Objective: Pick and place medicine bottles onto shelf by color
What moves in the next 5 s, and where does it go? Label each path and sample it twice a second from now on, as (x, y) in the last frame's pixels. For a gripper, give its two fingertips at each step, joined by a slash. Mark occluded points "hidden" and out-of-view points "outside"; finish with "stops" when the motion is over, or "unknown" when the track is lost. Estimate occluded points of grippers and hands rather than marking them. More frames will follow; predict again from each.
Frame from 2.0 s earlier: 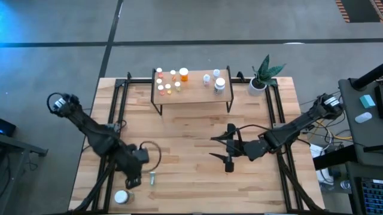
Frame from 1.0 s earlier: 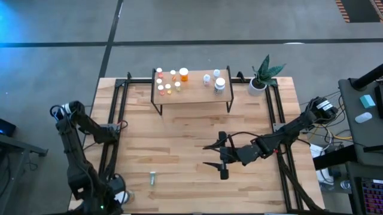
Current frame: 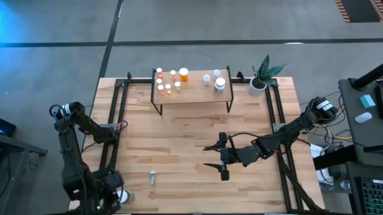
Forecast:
large clear jar of multicolored pills: (124, 197) (124, 197) (124, 197) (124, 196) (132, 185) (156, 163) (170, 145) (172, 134) (175, 118) (177, 121) (179, 122)
robot's left gripper: (116, 192)/(118, 199) (114, 192)/(119, 203) (116, 191)/(122, 205) (119, 191)/(123, 201) (124, 185)/(128, 193) (150, 157)/(152, 166) (163, 139)/(165, 147) (166, 127)/(168, 136) (169, 112)/(170, 120) (171, 114)/(172, 122) (173, 115)/(174, 123)
robot's right gripper: (204, 163)/(203, 151) (203, 163)/(203, 151) (203, 163)/(203, 151) (203, 165)/(203, 153) (203, 165)/(203, 153) (203, 166)/(203, 153) (203, 166)/(203, 153) (205, 163)/(204, 150) (203, 152)/(205, 139) (198, 138)/(201, 126) (189, 136)/(193, 124)

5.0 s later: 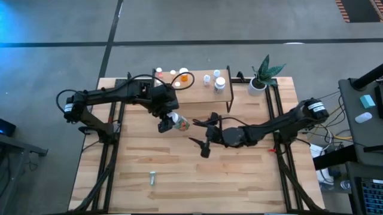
large clear jar of multicolored pills: (179, 122) (178, 124) (178, 124) (178, 125) (178, 125) (178, 124) (180, 118) (197, 112) (209, 96) (207, 92) (204, 87)
robot's left gripper: (173, 115)/(174, 123) (173, 118)/(174, 126) (172, 118)/(173, 127) (174, 119)/(175, 128) (173, 120)/(174, 128) (170, 115)/(171, 127) (165, 103)/(165, 117) (164, 108)/(163, 122) (167, 109)/(165, 123) stops
robot's right gripper: (189, 136)/(193, 124) (177, 129)/(183, 117) (174, 128)/(180, 118) (173, 130)/(180, 115) (173, 129)/(180, 115) (174, 127)/(179, 116) (176, 122)/(182, 111) (191, 116)/(198, 105) (203, 98)/(212, 88) (199, 88)/(208, 79) (197, 87)/(205, 78)

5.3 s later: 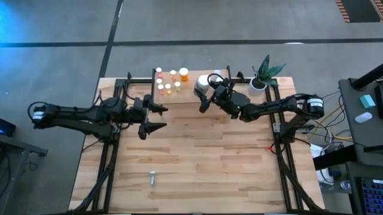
large clear jar of multicolored pills: (202, 85) (200, 86) (197, 88) (195, 85) (193, 82) (195, 80) (195, 82) (194, 84) stops
robot's left gripper: (169, 110)/(167, 124) (169, 110)/(167, 123) (169, 110)/(167, 123) (169, 110)/(167, 123) (169, 110)/(168, 124) (169, 110)/(168, 124) (169, 110)/(167, 123) (169, 111)/(168, 124) (169, 110)/(168, 124) (170, 121)/(168, 134) (165, 148)/(164, 161)
robot's right gripper: (196, 88)/(204, 79) (194, 88)/(202, 79) (191, 92)/(199, 82) (186, 89)/(195, 81) (187, 85)/(196, 78) (190, 82)/(200, 77) (189, 85)/(199, 79) (188, 85)/(199, 79) (187, 87)/(199, 79) (191, 101)/(202, 89) (204, 123)/(213, 109)

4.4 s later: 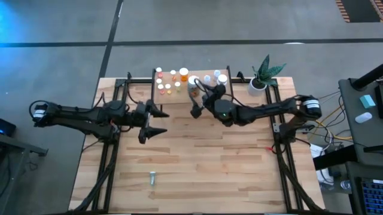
robot's left gripper: (170, 117)/(168, 130) (166, 143)/(165, 155) (158, 160)/(159, 172) (160, 165)/(160, 177) (166, 170)/(165, 182) (168, 169)/(166, 181) (160, 168)/(161, 179) (160, 173)/(162, 184) (151, 175)/(154, 185) (144, 174)/(151, 182) (143, 176)/(153, 181)
robot's right gripper: (190, 95)/(202, 85) (202, 119)/(212, 105) (204, 129)/(212, 115) (204, 133)/(212, 118) (204, 134)/(212, 119) (204, 138)/(211, 122) (205, 141)/(211, 125) (205, 141)/(211, 125) (205, 142)/(211, 126) (206, 144)/(211, 128) (206, 146)/(212, 129)

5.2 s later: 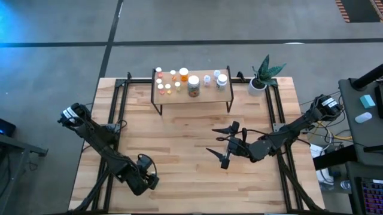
small teal vial with white cap: hidden hidden hidden hidden hidden hidden hidden (181, 163) (185, 160) (188, 158) (188, 158)
robot's left gripper: (145, 176)/(155, 182) (148, 172)/(157, 177) (149, 175)/(158, 180) (147, 177)/(155, 181) (147, 179)/(150, 180) (154, 177)/(157, 179) (171, 162)/(173, 166) (183, 162)/(185, 166) (191, 156)/(191, 161) stops
robot's right gripper: (206, 147)/(212, 130) (207, 150)/(212, 132) (207, 150)/(212, 132) (207, 150)/(212, 132) (207, 151)/(212, 133) (209, 153)/(213, 135) (209, 162)/(210, 143) (214, 176)/(210, 156) (198, 160)/(199, 142) (189, 166)/(189, 148) (184, 161)/(184, 144)

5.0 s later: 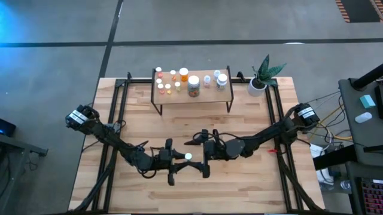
small teal vial with white cap: (188, 158) (188, 157) (188, 156) (188, 153) (188, 152) (190, 145) (194, 131) hidden hidden hidden hidden
robot's left gripper: (192, 157)/(192, 162) (192, 157)/(192, 162) (192, 157)/(192, 161) (191, 155)/(192, 162) (190, 151)/(192, 162) (180, 143)/(183, 154) (176, 141)/(180, 152) (176, 141)/(180, 152) (176, 142)/(179, 152) (176, 142)/(179, 152) (174, 137)/(180, 146)
robot's right gripper: (184, 161)/(184, 144) (184, 159)/(184, 146) (184, 157)/(184, 148) (184, 155)/(184, 150) (184, 155)/(184, 150) (184, 150)/(184, 144) (189, 131)/(191, 126) (204, 103)/(207, 99) (210, 93)/(213, 91) (207, 99)/(210, 96) (215, 118)/(218, 115)

